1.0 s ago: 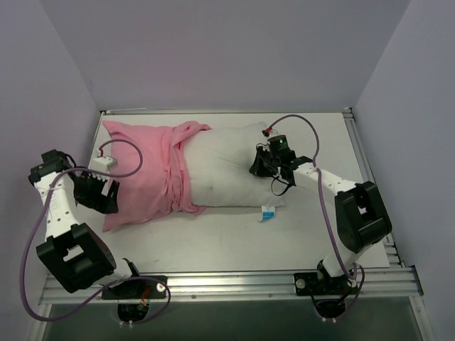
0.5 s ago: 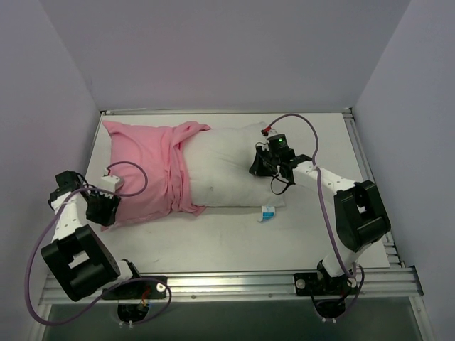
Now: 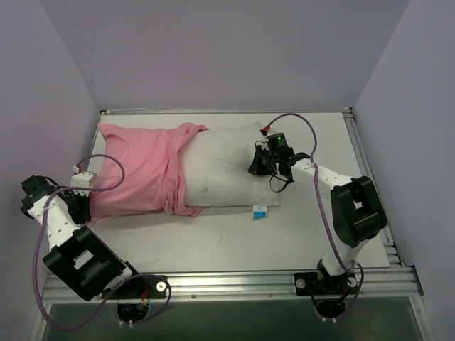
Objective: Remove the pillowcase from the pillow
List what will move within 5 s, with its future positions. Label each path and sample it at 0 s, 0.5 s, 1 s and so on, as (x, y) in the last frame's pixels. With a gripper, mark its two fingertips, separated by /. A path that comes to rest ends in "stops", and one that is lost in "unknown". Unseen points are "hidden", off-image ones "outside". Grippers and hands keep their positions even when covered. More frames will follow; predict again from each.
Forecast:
pink pillowcase: (145, 170) (128, 168) (152, 162) (159, 158) (167, 136) (156, 126) (147, 124) (131, 122) (64, 137) (112, 156) (141, 171)
white pillow: (192, 169) (172, 166) (193, 158) (193, 158) (207, 152) (212, 151) (221, 150) (252, 148) (285, 146) (282, 149) (279, 149)
robot's left gripper: (89, 219)/(89, 219) (72, 180)/(72, 180) (97, 182)/(98, 182) (102, 162)/(102, 162) (85, 76)/(86, 77) (53, 61)/(54, 61) (24, 60)/(25, 60) outside outside (117, 55)/(117, 55) (129, 137)/(129, 137)
robot's right gripper: (251, 171)/(251, 171) (271, 178)/(271, 178) (217, 125)/(218, 124) (214, 165)/(214, 165) (222, 164)/(222, 164) (229, 158)/(229, 158) (245, 157)/(245, 157) (285, 153)/(285, 153) (316, 154)/(316, 154) (308, 153)/(308, 153) (301, 154)/(301, 154)

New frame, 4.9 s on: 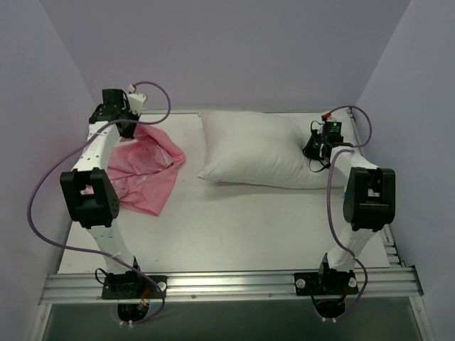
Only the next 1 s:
robot's left gripper: (129, 132)/(129, 132) (118, 150)/(138, 158) (103, 132)/(129, 144)
robot's right gripper: (301, 154)/(301, 154) (299, 153)/(302, 154) (293, 148)/(310, 154)

